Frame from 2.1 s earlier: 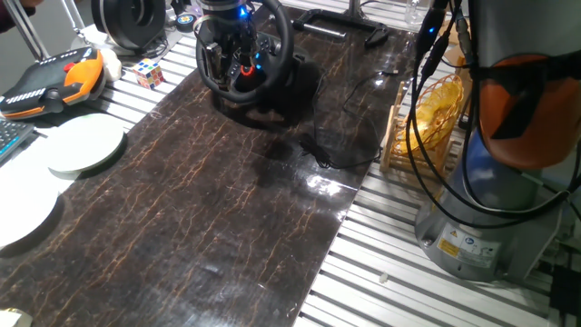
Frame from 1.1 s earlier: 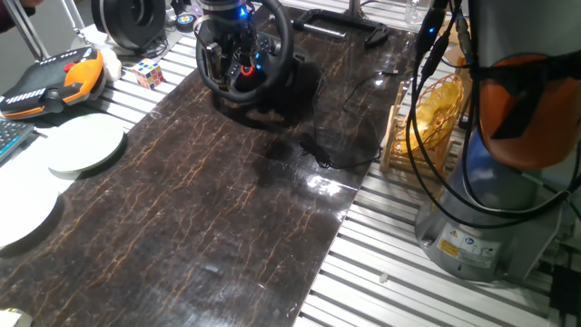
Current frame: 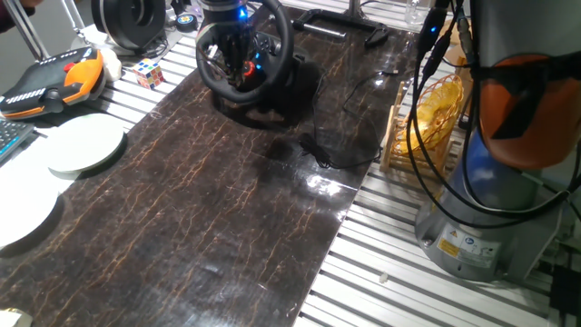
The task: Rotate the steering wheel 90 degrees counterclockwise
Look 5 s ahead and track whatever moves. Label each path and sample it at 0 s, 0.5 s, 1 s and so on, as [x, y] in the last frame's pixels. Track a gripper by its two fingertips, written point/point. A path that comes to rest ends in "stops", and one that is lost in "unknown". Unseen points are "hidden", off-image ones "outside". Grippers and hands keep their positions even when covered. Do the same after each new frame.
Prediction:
black two-finger gripper: [236, 86]/[241, 84] [237, 87]/[241, 84] [238, 87]/[243, 84] [240, 86]/[244, 84] [241, 86]/[246, 84] [243, 85]/[248, 83] [245, 84]/[250, 81] [250, 74]/[254, 71] [254, 64]/[259, 61] [257, 60]/[261, 57] [257, 60]/[261, 57]

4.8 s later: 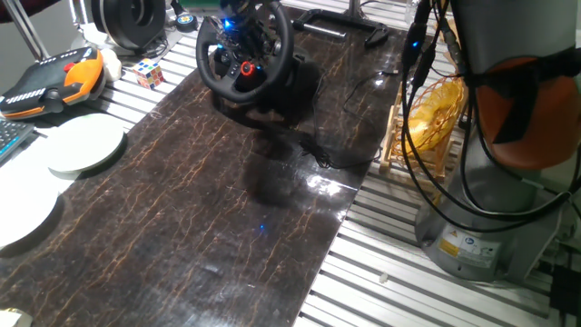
black two-finger gripper: [257, 60]/[261, 57] [257, 60]/[261, 57] [257, 60]/[262, 57] [257, 59]/[263, 56] [253, 60]/[272, 50] [263, 56]/[275, 50] [270, 54]/[274, 51] stops

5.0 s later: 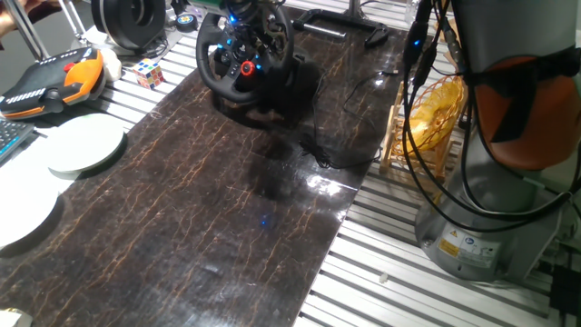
black two-finger gripper: [270, 54]/[274, 51] [270, 54]/[274, 51] [270, 54]/[274, 51] [271, 54]/[275, 51] [271, 54]/[275, 51] [272, 53]/[277, 50] [275, 51]/[282, 48] [272, 52]/[291, 43] [273, 52]/[297, 41] stops

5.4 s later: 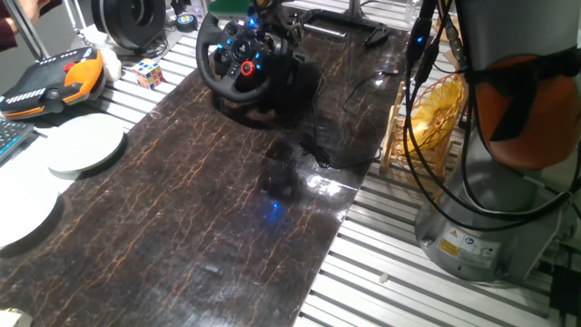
black two-finger gripper: [274, 51]/[299, 39] [274, 50]/[299, 39] [274, 50]/[300, 39] [275, 50]/[300, 39] [275, 49]/[300, 40] [275, 49]/[299, 40] [278, 48]/[295, 41] [282, 45]/[291, 41] [283, 41]/[293, 39] [284, 35]/[293, 34] [281, 31]/[291, 29]

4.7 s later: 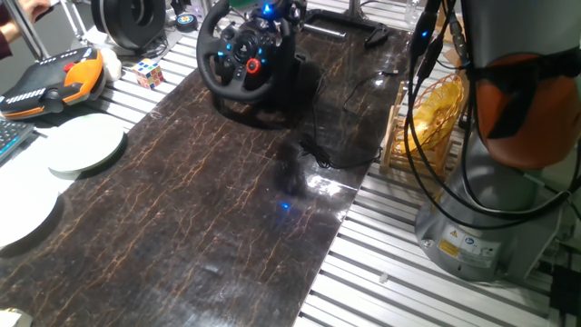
black two-finger gripper: [283, 33]/[293, 32] [281, 30]/[291, 28] [279, 27]/[289, 25] [276, 25]/[286, 23] [273, 24]/[283, 21] [271, 20]/[281, 17] [269, 18]/[279, 14] [267, 17]/[277, 14] [265, 16]/[275, 13] [263, 16]/[273, 13] [260, 17]/[270, 13]

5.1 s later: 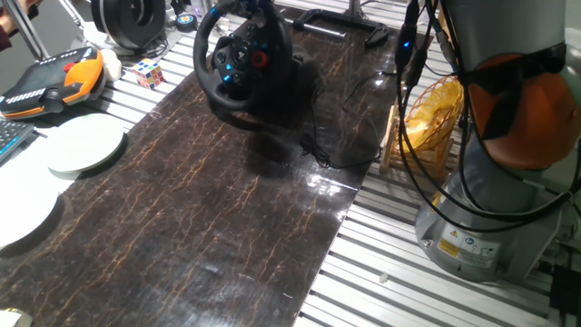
black two-finger gripper: [260, 17]/[270, 14] [258, 18]/[268, 14] [258, 18]/[268, 15] [258, 18]/[268, 15] [257, 19]/[271, 13] [253, 14]/[276, 7] [252, 12]/[279, 5] [252, 12]/[280, 5] [251, 12]/[280, 6] [251, 17]/[283, 10] [251, 24]/[288, 15]

